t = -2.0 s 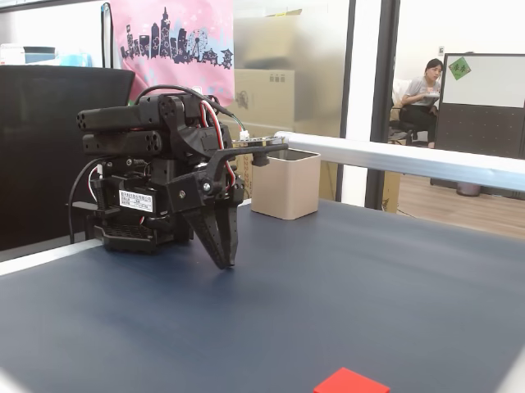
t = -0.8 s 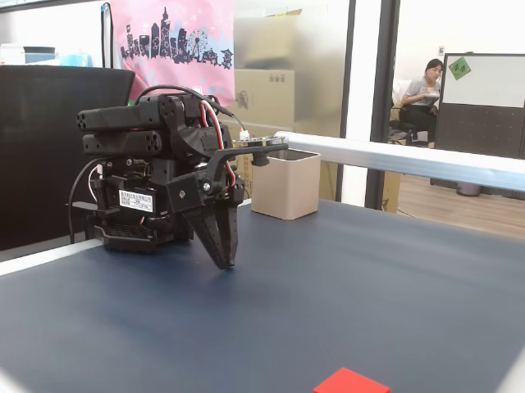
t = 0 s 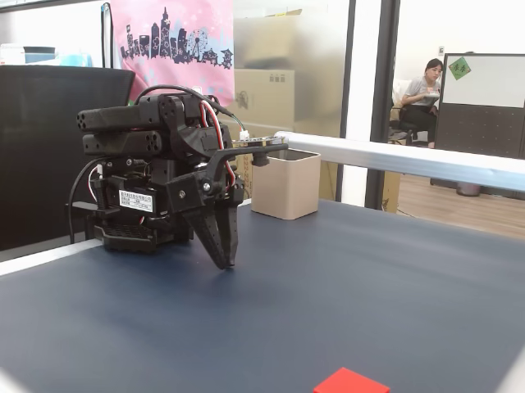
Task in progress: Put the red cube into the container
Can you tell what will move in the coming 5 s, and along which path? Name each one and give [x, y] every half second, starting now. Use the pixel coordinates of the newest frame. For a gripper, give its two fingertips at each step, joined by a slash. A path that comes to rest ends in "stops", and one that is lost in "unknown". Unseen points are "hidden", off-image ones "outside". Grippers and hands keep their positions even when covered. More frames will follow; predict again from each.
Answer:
black robot gripper: [223, 268]/[232, 264] [223, 268]/[232, 264] [224, 268]/[233, 264] [271, 247]/[280, 243] [288, 212]/[299, 209] [277, 236]/[300, 236] [288, 293]/[337, 282] [288, 363]/[371, 315] [303, 391]/[395, 348] [316, 391]/[406, 361] [318, 391]/[399, 385]

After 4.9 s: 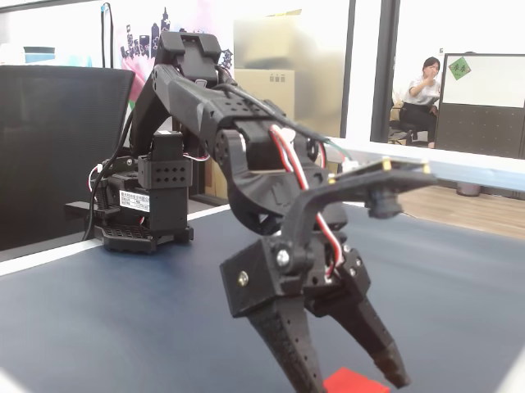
red cube: [351, 391] [349, 391] [349, 391] [410, 275] [416, 162] [358, 139] [305, 126] [281, 130] [286, 134] [290, 132] [290, 132]
black robot gripper: [318, 391]/[403, 384] [319, 391]/[377, 391] [322, 391]/[376, 391] [404, 282]/[432, 259] [420, 167]/[426, 156] [365, 144]/[361, 137] [315, 131]/[303, 126] [291, 136]/[277, 131] [296, 140]/[282, 135] [300, 137]/[286, 132] [300, 137]/[285, 132]

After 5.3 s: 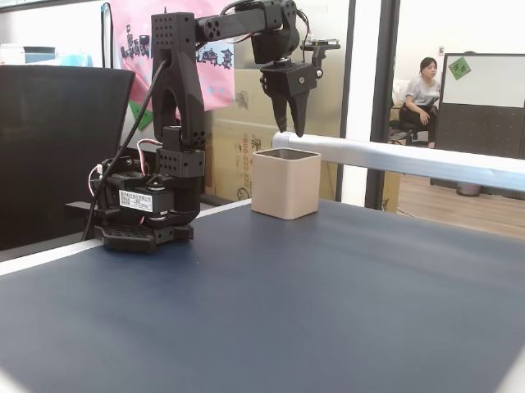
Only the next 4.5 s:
black robot gripper: [299, 137]/[283, 132] [299, 137]/[277, 129] [302, 137]/[281, 130] [321, 145]/[313, 140] [334, 161]/[337, 157] [294, 203]/[301, 199] [263, 248]/[273, 244] [248, 260]/[258, 256] [235, 265]/[244, 261] [225, 269]/[234, 264]

